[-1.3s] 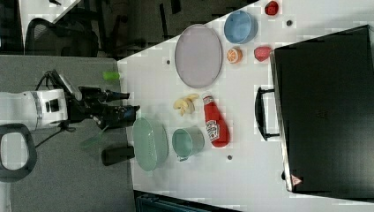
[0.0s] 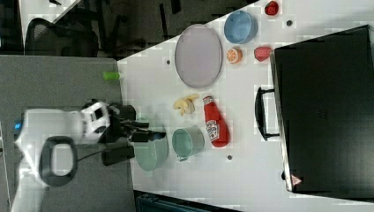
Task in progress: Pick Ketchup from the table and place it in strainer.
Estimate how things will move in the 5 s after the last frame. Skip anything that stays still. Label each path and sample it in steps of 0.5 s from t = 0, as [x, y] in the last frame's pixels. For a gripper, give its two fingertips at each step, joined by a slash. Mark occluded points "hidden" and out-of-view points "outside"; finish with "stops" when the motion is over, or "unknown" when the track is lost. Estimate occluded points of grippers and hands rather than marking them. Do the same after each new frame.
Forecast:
red ketchup bottle: [216, 123] [216, 123] [216, 122] [216, 121] [216, 120] [201, 120] [185, 123] [164, 131] [143, 140] [128, 147] [139, 147]
black robot gripper: [148, 125]/[165, 135] [170, 127]/[183, 132] [188, 129]/[199, 130] [201, 128]/[212, 129] [213, 128]/[225, 129] [199, 127]/[210, 129] [184, 129]/[194, 130] [163, 139]/[173, 139] [142, 148]/[151, 148] [124, 154]/[134, 154] [120, 147]/[133, 148]

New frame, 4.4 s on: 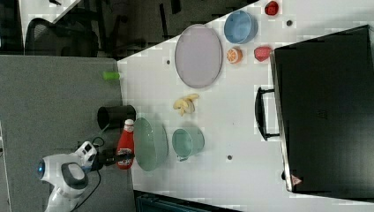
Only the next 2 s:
red ketchup bottle: [126, 146] [137, 147] [148, 148] stops
black robot gripper: [124, 156]/[134, 155] [121, 148]/[133, 149] [117, 141]/[133, 143] [118, 126]/[137, 137] [121, 110]/[144, 132]

